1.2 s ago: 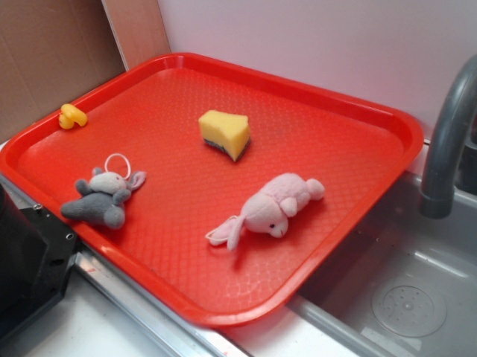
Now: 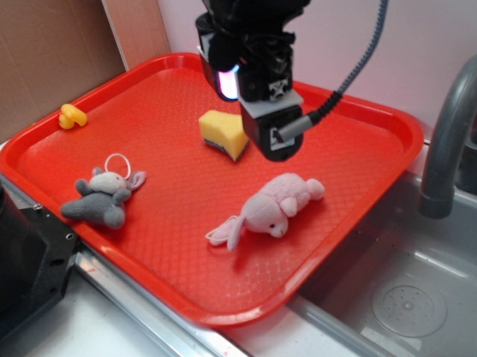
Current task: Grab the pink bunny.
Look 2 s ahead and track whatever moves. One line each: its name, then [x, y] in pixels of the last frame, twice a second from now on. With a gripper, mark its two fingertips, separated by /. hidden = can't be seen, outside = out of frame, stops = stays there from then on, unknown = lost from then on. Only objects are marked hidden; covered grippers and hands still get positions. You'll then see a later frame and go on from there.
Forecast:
pink plush bunny: [270, 208] [270, 208] [270, 208] [269, 199] [254, 161]
robot's right gripper: [241, 96]/[278, 135] [241, 96]/[279, 136] [253, 170]/[274, 217] [265, 181]/[277, 221] [255, 167]/[263, 197]

